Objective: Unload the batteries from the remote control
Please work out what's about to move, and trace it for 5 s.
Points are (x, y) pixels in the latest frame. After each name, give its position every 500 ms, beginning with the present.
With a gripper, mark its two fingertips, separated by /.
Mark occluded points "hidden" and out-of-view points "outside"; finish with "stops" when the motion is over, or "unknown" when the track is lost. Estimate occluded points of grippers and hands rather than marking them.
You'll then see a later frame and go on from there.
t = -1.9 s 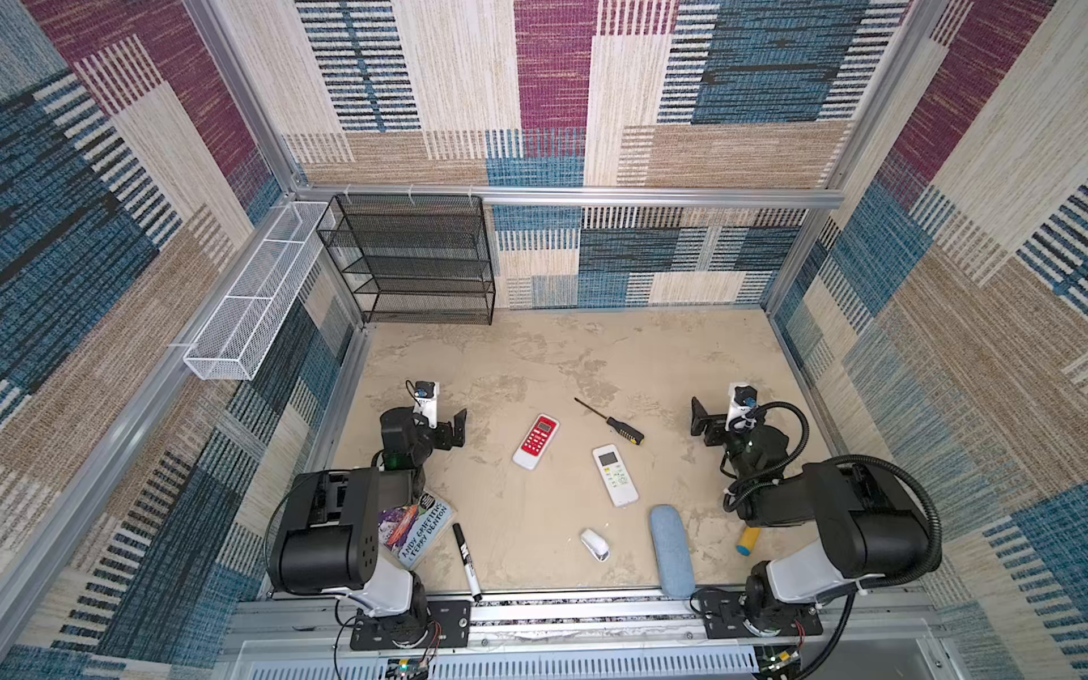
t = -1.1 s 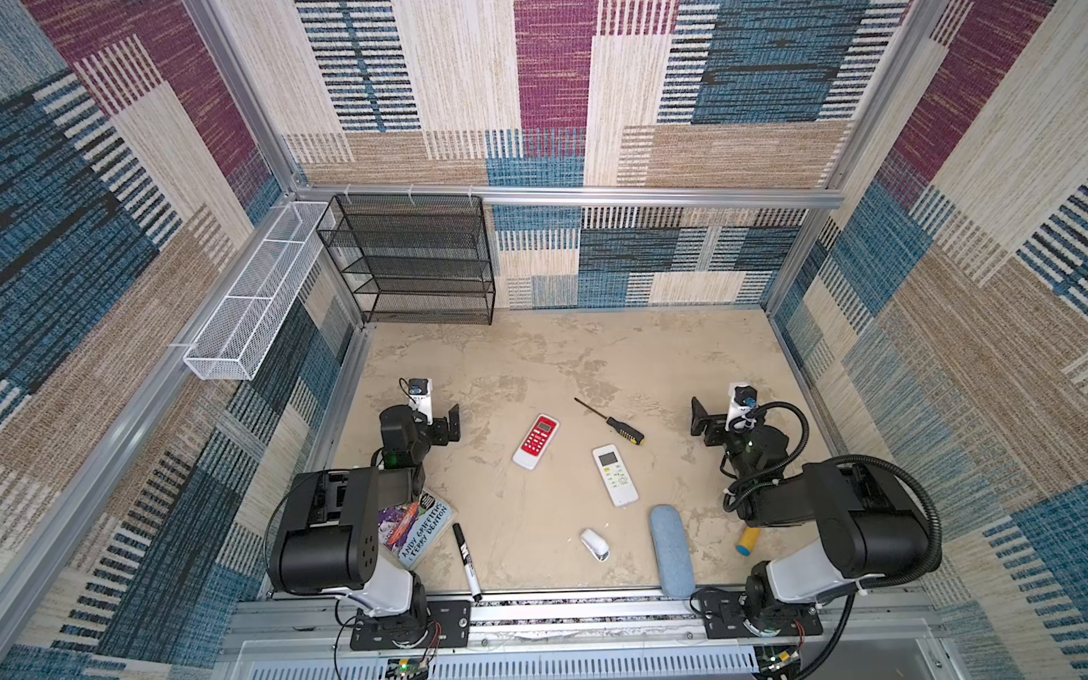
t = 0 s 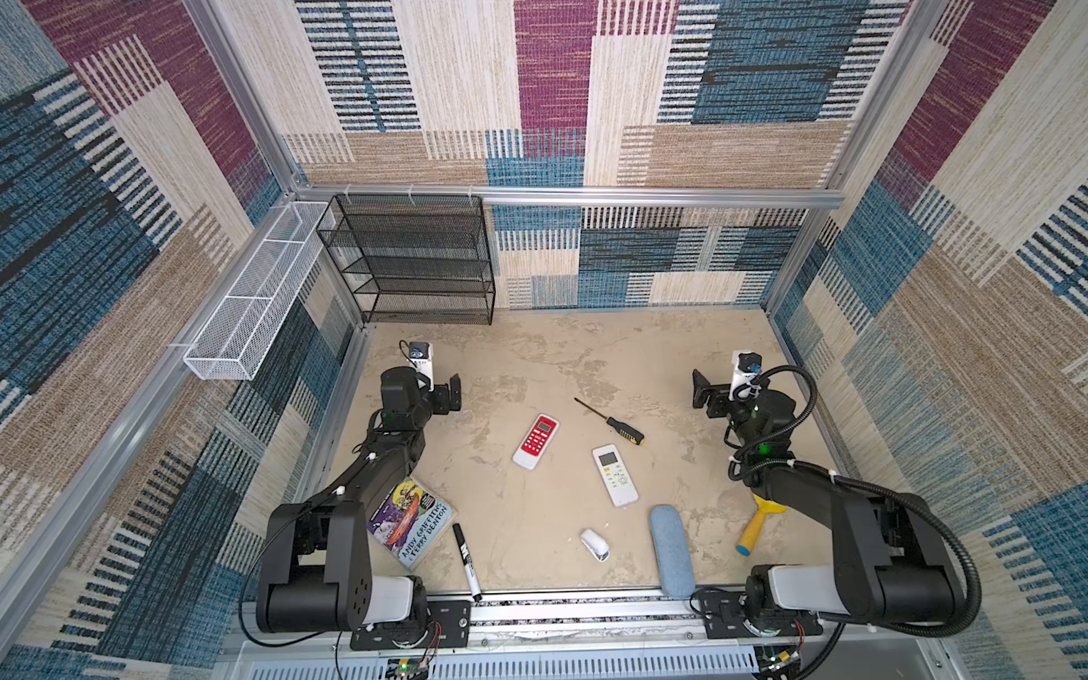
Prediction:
red and white remote control: (536, 440) (536, 440) (536, 440) (536, 441) (537, 443) (538, 440) (545, 424) (559, 402) (565, 397) stops
robot's left gripper: (414, 376)/(457, 378) (474, 388)/(516, 397) (527, 420)/(565, 436) (529, 422)/(563, 437) (531, 424)/(558, 434) (536, 426)/(556, 433) (541, 404)/(563, 410) (555, 375)/(578, 375) (558, 367)/(581, 366) stops
robot's right gripper: (696, 371)/(739, 368) (707, 369)/(748, 377) (679, 386)/(717, 391) (664, 388)/(697, 391) (662, 384)/(693, 386) (661, 383)/(689, 382) (643, 395)/(668, 389) (597, 410)/(615, 400) (570, 401)/(586, 395) (558, 401)/(569, 397) (561, 399)/(565, 397)

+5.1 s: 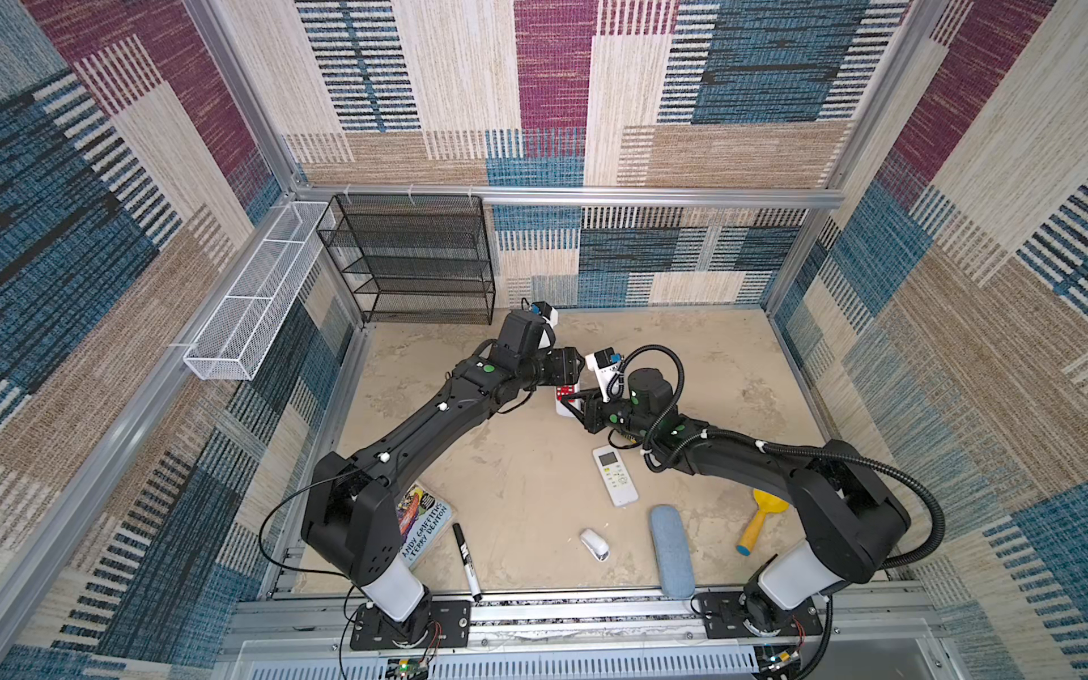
red and white remote control: (566, 391) (581, 372) (582, 363) (580, 364) (579, 364) (578, 363) (578, 362) (577, 362) (556, 363) (549, 382) (556, 372)
robot's left gripper: (555, 362)/(583, 361) (530, 352)/(573, 347) (513, 363)/(555, 349) (533, 355)/(571, 338) (548, 356)/(575, 342) (557, 354)/(574, 345) (564, 350)/(570, 346) (560, 351)/(567, 347) (539, 351)/(545, 346) (533, 373)/(539, 370) (539, 364)/(544, 362)
robot's right gripper: (561, 399)/(566, 397) (580, 389)/(587, 385) (592, 374)/(598, 369) (585, 371)/(591, 365) (583, 366)/(589, 360) (582, 366)/(588, 361) (584, 364)/(590, 358) (576, 367)/(593, 350) (573, 376)/(608, 345) (591, 364)/(622, 352) (584, 376)/(598, 370)

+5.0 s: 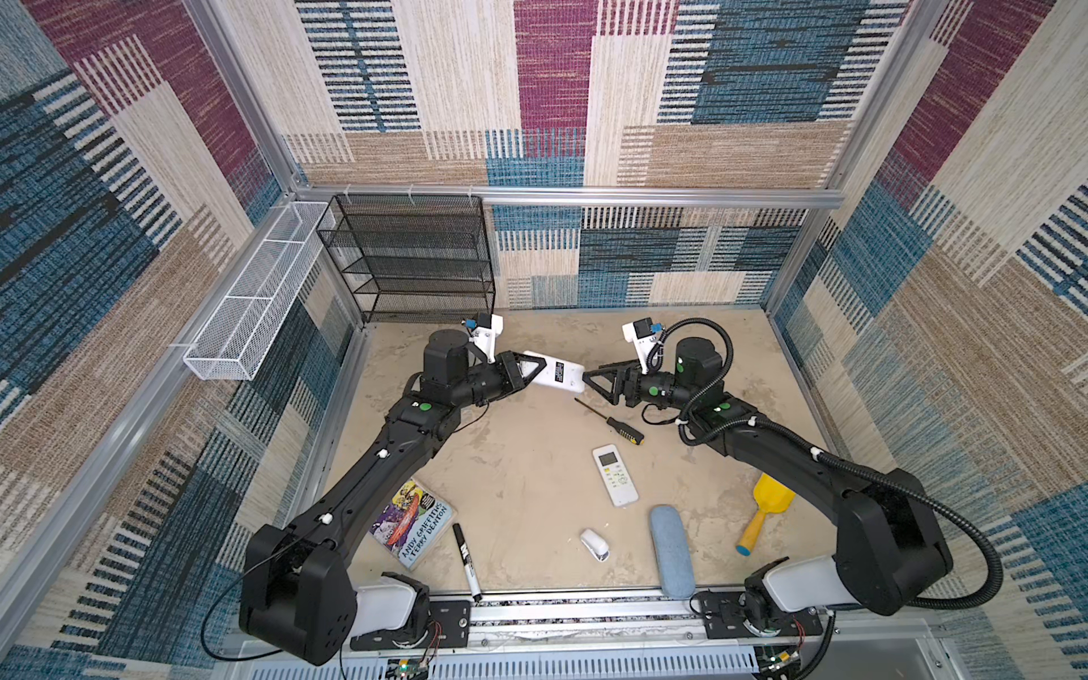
red and white remote control: (556, 372) (563, 371) (566, 369) (565, 366) (564, 368) (564, 379) (562, 392) (561, 405) (559, 420) stops
white battery cover: (576, 377) (583, 376) (589, 372) (593, 369) (594, 374) (594, 390) (591, 406) (589, 421) (584, 438) stops
robot's left gripper: (539, 364)/(544, 362) (545, 364)/(549, 361) (547, 360)/(551, 357) (546, 359)/(550, 356) (545, 359)/(549, 356) (546, 369)/(549, 365) (544, 375)/(548, 371) (544, 393)/(548, 388) (543, 409)/(548, 405) stops
robot's right gripper: (584, 376)/(598, 370) (582, 374)/(591, 369) (581, 372)/(587, 368) (582, 369)/(587, 367) (581, 369)/(587, 366) (579, 372)/(585, 372) (577, 383)/(582, 385) (574, 405)/(580, 408) (572, 424)/(577, 427) stops

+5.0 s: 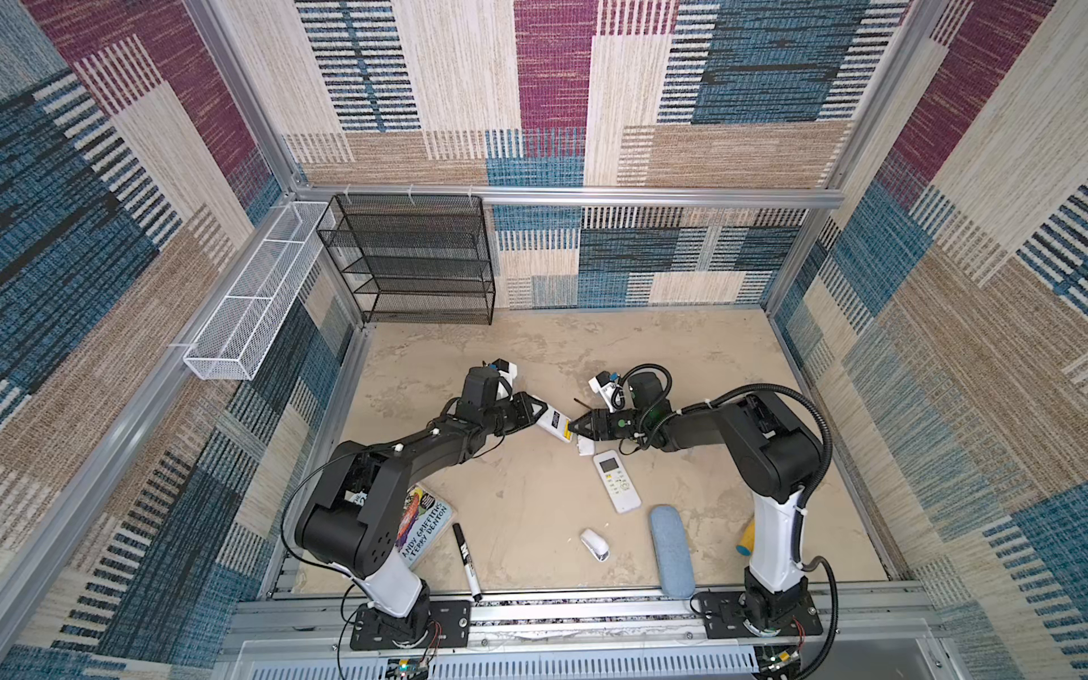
red and white remote control: (552, 422) (549, 410) (551, 413) (552, 413) (553, 413) (554, 413) (546, 423) (542, 437) (543, 442) stops
robot's left gripper: (541, 409)/(546, 406) (537, 399)/(543, 396) (541, 404)/(546, 401) (540, 402)/(545, 400) (538, 400)/(544, 398) (526, 405)/(551, 395) (465, 405)/(499, 388) (460, 413)/(495, 396) (460, 418)/(494, 401) (458, 422)/(493, 404) (464, 429)/(498, 410)
robot's right gripper: (569, 427)/(579, 427) (577, 407)/(591, 401) (573, 427)/(589, 404) (549, 425)/(561, 392) (545, 422)/(551, 402) (548, 422)/(555, 401) (545, 440)/(550, 419) (541, 451)/(546, 430) (539, 459)/(547, 430) (555, 477)/(563, 447) (547, 492)/(554, 464)

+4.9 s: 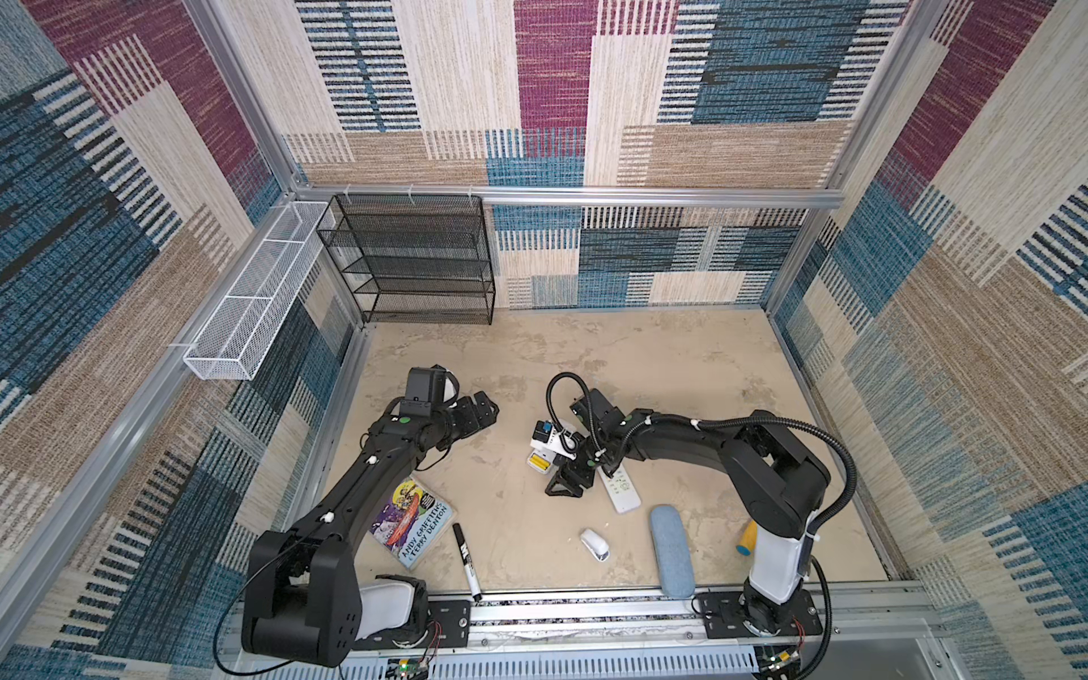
black-handled screwdriver: hidden hidden (612, 422) (613, 420) (613, 412) (599, 399) (595, 414) (592, 420) (590, 424) (588, 425) (580, 427)
robot's left gripper: (462, 428)/(496, 409) (467, 427)/(500, 410) (485, 417)/(520, 406) (492, 404)/(529, 401) (493, 391)/(532, 404) (514, 377)/(543, 412) (565, 381)/(572, 421) (587, 398)/(585, 427) (590, 408)/(586, 428) (588, 415)/(587, 419) (577, 415)/(575, 422)
robot's right gripper: (547, 492)/(555, 464) (559, 449)/(574, 423) (620, 428)/(642, 415) (621, 435)/(639, 424) (625, 430)/(631, 427) (608, 414)/(615, 410) (601, 429)/(606, 424) (599, 433)/(603, 427) (598, 435)/(601, 430) (596, 438)/(600, 432) (595, 430)/(606, 411)

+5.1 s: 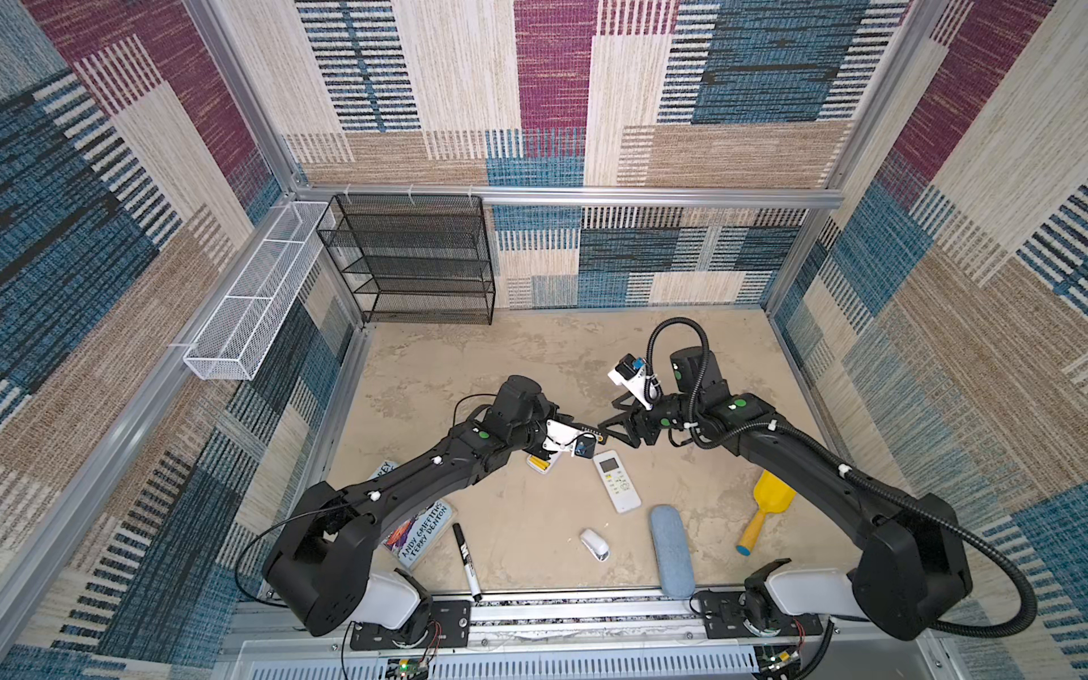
black-handled screwdriver: (573, 427) (567, 431) (572, 433) (578, 431) (584, 423) (589, 424) (598, 434) (605, 441) (607, 447) stops
robot's left gripper: (571, 417)/(569, 425) (567, 423)/(566, 431) (570, 426)/(570, 435) (571, 426)/(570, 435) (548, 387)/(562, 428) (509, 355)/(543, 382) (527, 379)/(559, 403) (545, 405)/(574, 428) (548, 422)/(576, 443) (549, 430)/(574, 448) (546, 431)/(564, 444)
robot's right gripper: (599, 428)/(612, 406) (602, 448)/(614, 411) (584, 444)/(590, 413) (581, 437)/(582, 427) (585, 425)/(588, 415) (600, 432)/(605, 423) (610, 443)/(616, 435) (617, 447)/(622, 438) (616, 451)/(621, 443) stops

